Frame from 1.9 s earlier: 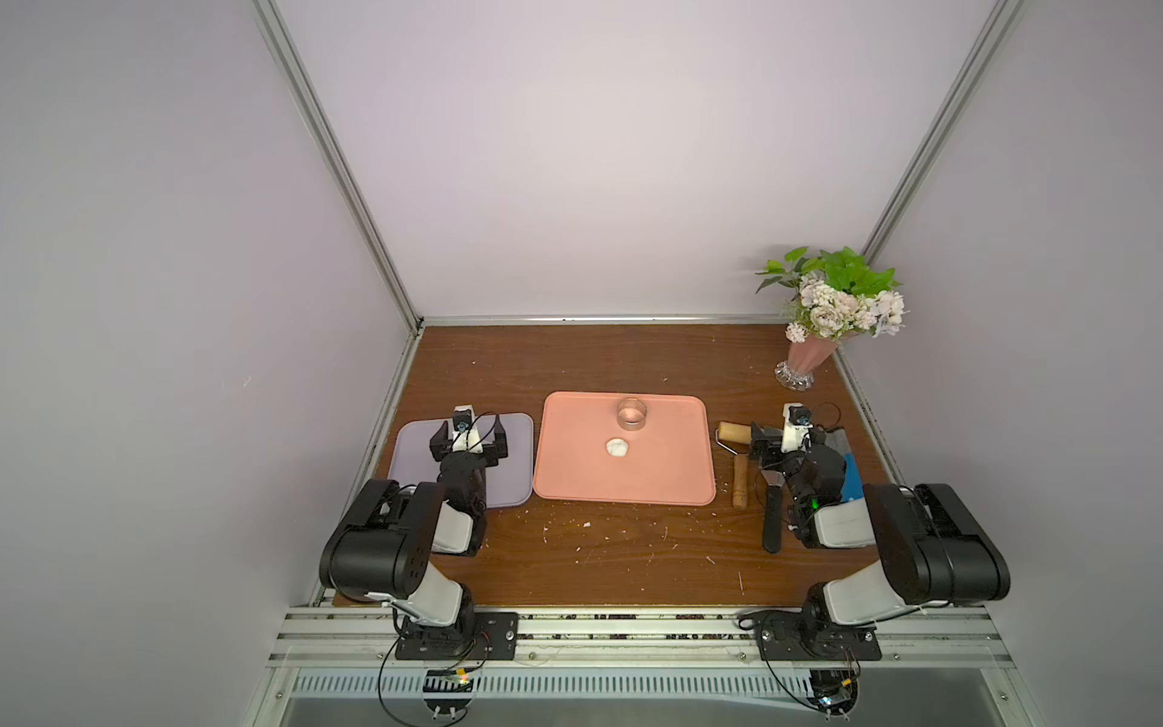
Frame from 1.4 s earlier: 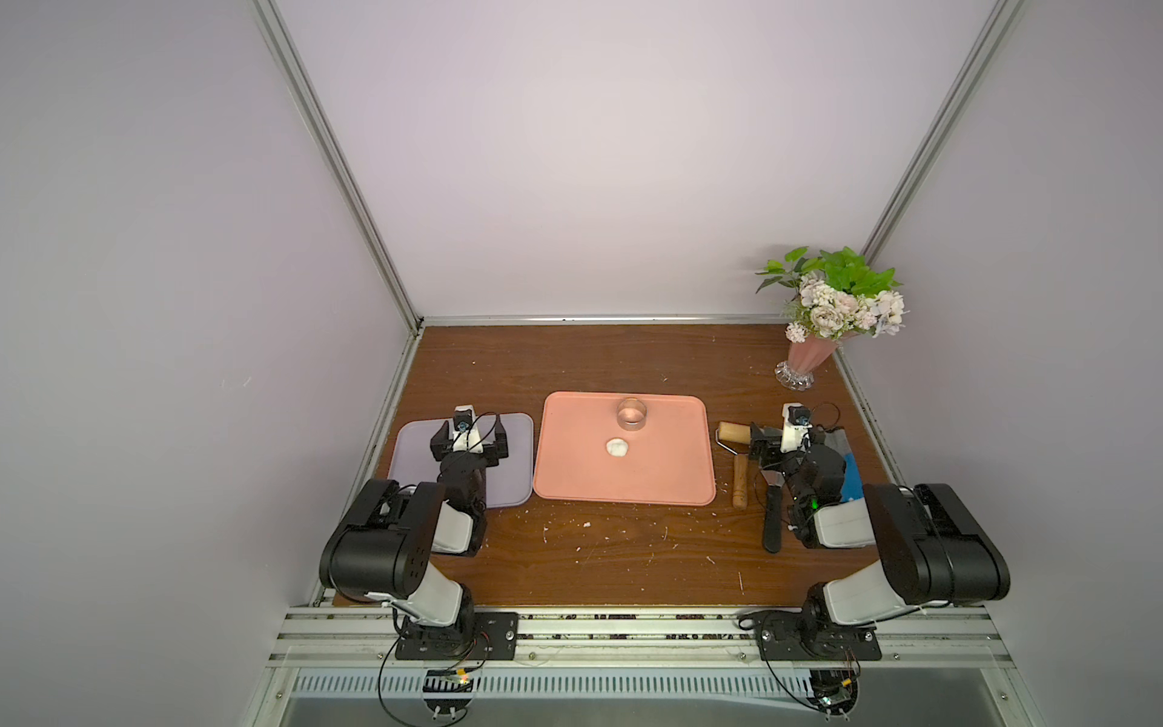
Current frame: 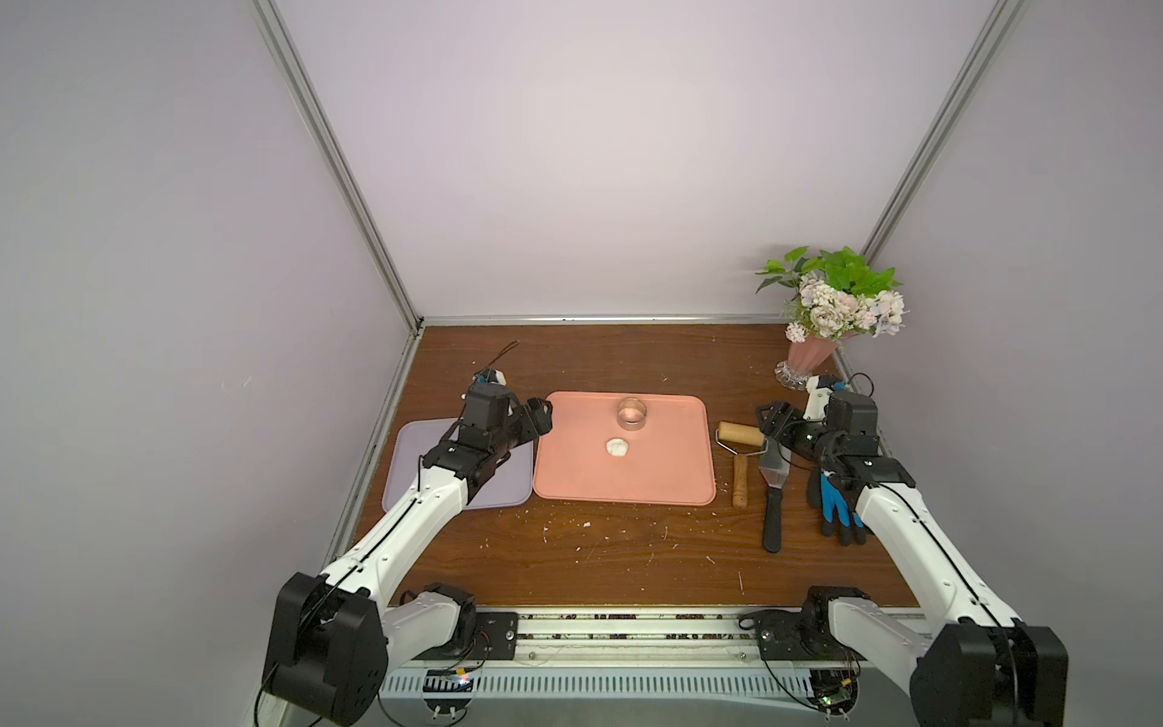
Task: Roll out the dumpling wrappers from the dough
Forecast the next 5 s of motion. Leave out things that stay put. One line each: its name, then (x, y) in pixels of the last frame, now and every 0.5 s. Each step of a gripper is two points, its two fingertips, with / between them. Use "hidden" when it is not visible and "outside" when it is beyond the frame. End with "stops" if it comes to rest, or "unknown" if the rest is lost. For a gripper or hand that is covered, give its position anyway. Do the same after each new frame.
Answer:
metal ring cutter: (631, 413) (631, 413) (631, 413) (631, 413) (631, 413) (631, 413) (630, 412) (632, 410) (654, 393) (712, 393) (728, 396)
robot's left gripper: (512, 421)/(545, 405) (536, 455)/(561, 446) (540, 480)/(559, 472) (562, 478)/(577, 473) (579, 487)/(593, 482) (591, 494)/(603, 489) stops
robot's right gripper: (758, 409)/(782, 424) (724, 435)/(746, 444) (694, 444)/(714, 450) (686, 451)/(705, 456) (658, 423)/(676, 427) (638, 407)/(652, 410) (643, 407)/(647, 407) (647, 406)/(648, 406) (658, 391)/(659, 391) (734, 390)/(735, 390) (747, 394)/(748, 395)

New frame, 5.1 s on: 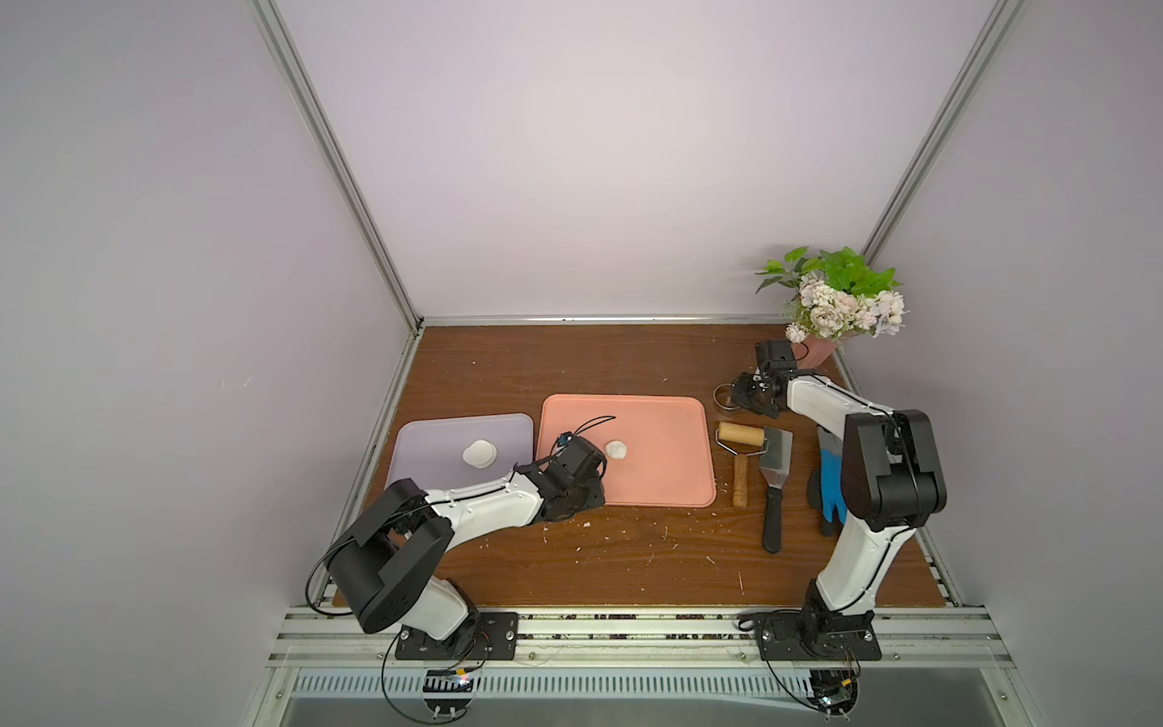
wooden dough roller: (740, 456) (740, 456) (740, 456) (740, 456) (740, 456) (741, 451) (743, 445) (701, 438) (667, 442) (658, 438) (658, 438)
robot's left gripper: (588, 497)/(601, 492) (588, 497)/(602, 492) (594, 496)/(609, 491) (599, 502)/(613, 498) (599, 502)/(613, 498) (592, 506)/(609, 501) (596, 476)/(618, 469) (616, 444)/(638, 436) (637, 437)/(655, 430) (644, 435)/(652, 431) (650, 429)/(650, 429)
robot's right gripper: (746, 398)/(746, 399) (741, 395)/(751, 400) (751, 430)/(766, 437) (739, 472)/(757, 477) (734, 477)/(752, 482) (734, 478)/(746, 481) (738, 466)/(749, 469) (699, 464)/(710, 464) (666, 470)/(676, 469) (658, 469)/(668, 467) (656, 471)/(666, 468)

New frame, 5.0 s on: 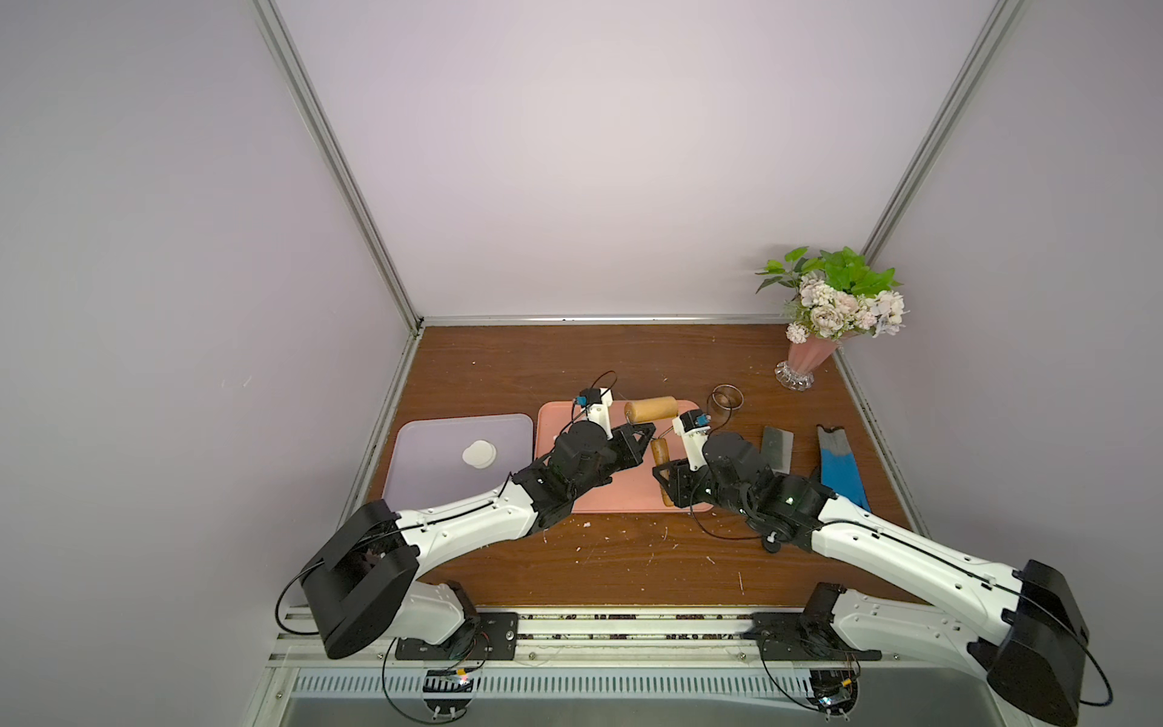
wooden dough roller: (658, 438) (627, 418) (627, 389) (636, 382) (646, 386) (651, 388) (652, 389) (656, 395) (669, 409) (676, 419) (680, 426)
robot's left gripper: (650, 429)/(650, 429) (616, 409)/(616, 409) (614, 382)/(614, 382) (625, 376)/(625, 376) (635, 380)/(635, 379) (638, 381)/(638, 381) (639, 383)/(639, 382) (641, 387)/(641, 386) (620, 413)/(630, 399) (568, 451)/(589, 441) (530, 506)/(543, 498)
robot's right gripper: (656, 471)/(666, 468) (655, 450)/(679, 445) (675, 438)/(684, 437) (667, 427)/(670, 430) (666, 420)/(668, 423) (671, 417)/(673, 420) (674, 416)/(676, 418) (677, 416)/(679, 419) (689, 421)/(695, 424) (701, 435)/(710, 437) (703, 438)/(712, 439)

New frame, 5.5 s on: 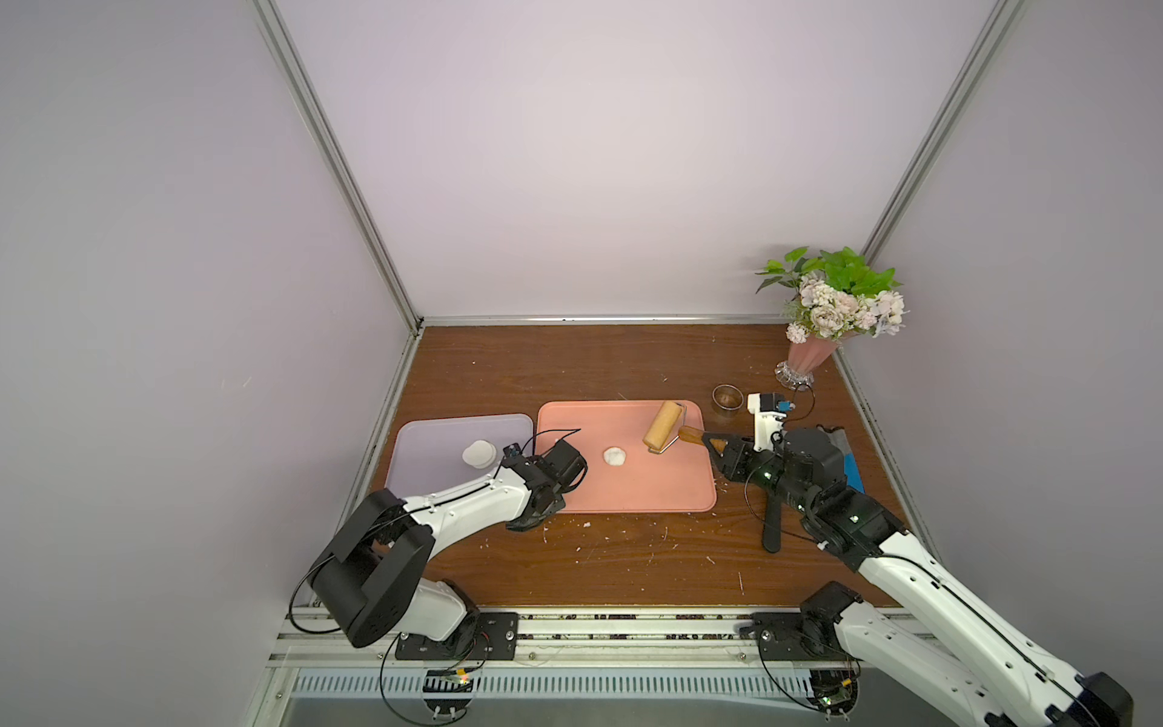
pink tray: (623, 456) (638, 464) (651, 473) (651, 473) (651, 473) (651, 473) (655, 461) stops
small white dough piece: (614, 456) (628, 461) (642, 469) (642, 469) (642, 469) (642, 469) (646, 460) stops
wooden dough roller: (683, 433) (687, 431) (691, 433) (692, 440) (691, 438) (688, 441) (677, 434) (674, 433) (668, 431) (657, 433) (646, 429)
robot's left gripper: (529, 509)/(538, 504) (540, 508)/(540, 508) (556, 509)/(557, 509) (543, 504)/(560, 496) (551, 470)/(572, 465) (557, 481)/(566, 479) stops
robot's right gripper: (706, 436)/(715, 437) (708, 435)/(717, 437) (710, 437)/(719, 439) (709, 442)/(718, 443) (709, 441)/(719, 443) (707, 442)/(717, 444) (691, 427)/(702, 426) (687, 424)/(698, 422) (682, 425)/(693, 422) (666, 411)/(677, 408) (652, 422)/(662, 417)

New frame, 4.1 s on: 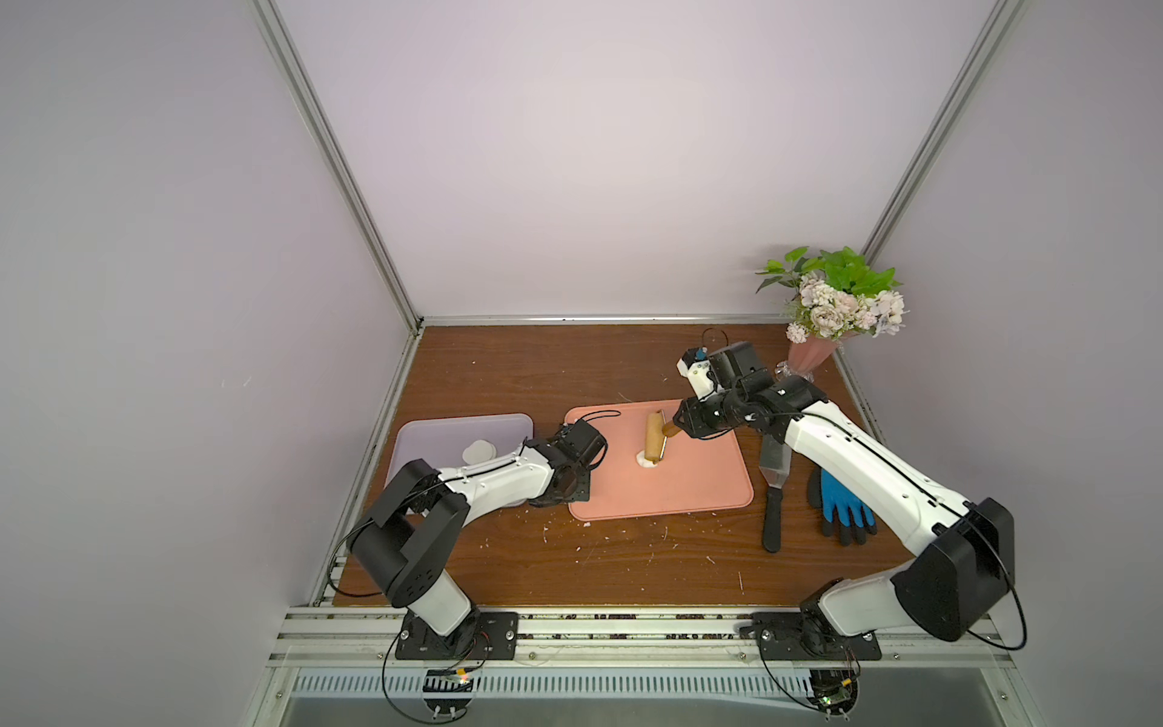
wooden dough roller: (667, 431) (654, 434) (645, 422) (642, 402) (647, 433) (635, 439) (645, 424) (654, 434) (663, 445) stops
robot's right gripper: (678, 419)/(689, 416) (662, 416)/(673, 412) (650, 423)/(661, 418) (652, 389)/(663, 384) (649, 419)/(659, 413) (643, 430)/(653, 423) (654, 411)/(665, 405) (657, 428)/(667, 421) (654, 431)/(664, 424) (662, 431)/(673, 424) (670, 427)/(681, 420)

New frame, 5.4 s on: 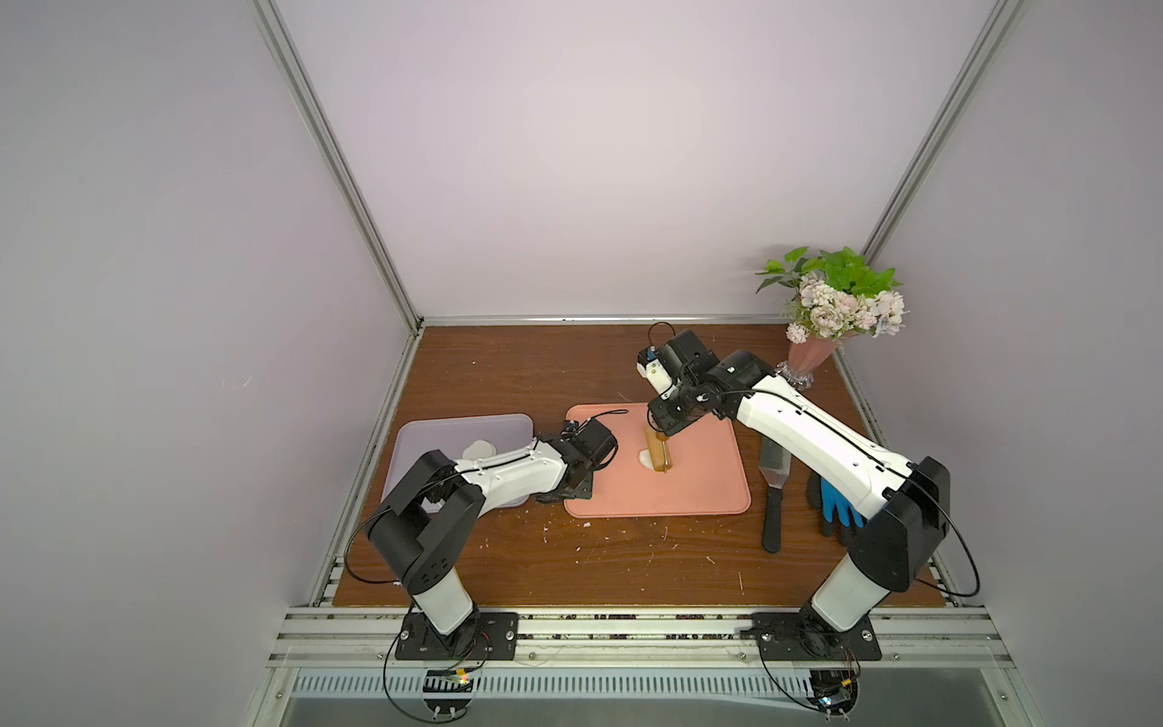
wooden dough roller: (661, 440) (669, 447) (667, 446) (664, 446) (665, 449) (654, 449) (644, 449) (643, 448) (655, 444) (653, 446) (640, 449)

